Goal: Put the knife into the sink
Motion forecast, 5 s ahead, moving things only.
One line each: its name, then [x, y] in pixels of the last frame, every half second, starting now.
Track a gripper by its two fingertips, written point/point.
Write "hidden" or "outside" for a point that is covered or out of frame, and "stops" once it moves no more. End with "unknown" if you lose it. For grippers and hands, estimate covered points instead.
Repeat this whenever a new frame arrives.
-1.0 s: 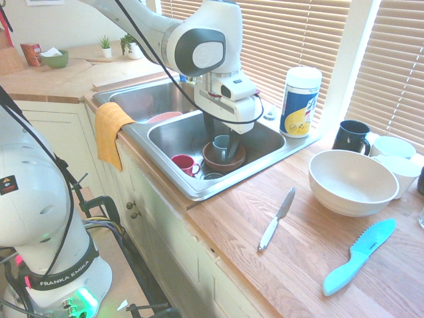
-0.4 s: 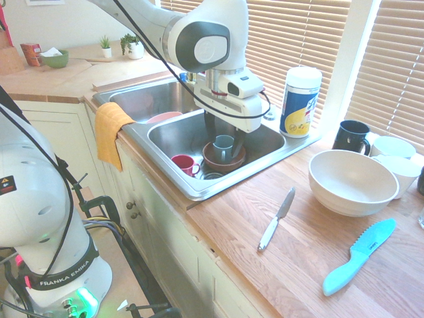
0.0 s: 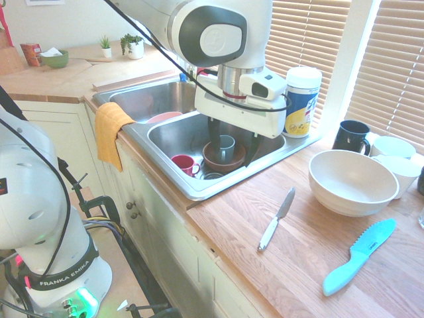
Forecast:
silver table knife: [277, 219] [277, 219] [277, 219] [277, 219] [277, 219] [276, 221] [275, 207] [273, 186] [272, 166] [231, 124] [220, 128]
gripper: [249, 166]/[221, 154] [263, 188]/[230, 175] [268, 213]/[235, 197] [275, 233]/[242, 215] [279, 239]/[246, 221] [272, 234]/[254, 224] [269, 230]/[263, 227] [269, 221]/[267, 220] [261, 171]/[259, 170] [223, 132]/[221, 132] [209, 135]/[208, 134]

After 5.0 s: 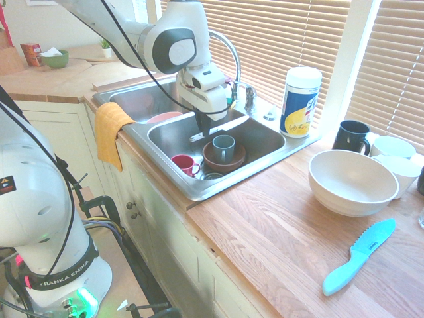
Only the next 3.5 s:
silver table knife: [220, 128] [218, 138] [225, 152] [227, 163] [228, 166] [229, 167] hidden hidden
gripper: [209, 135]/[208, 134] [206, 144]/[205, 143] [216, 157]/[215, 157] [217, 169]/[217, 168] [218, 173]/[217, 173] [218, 174]/[217, 173] [219, 175]/[215, 170] [224, 172]/[217, 164]

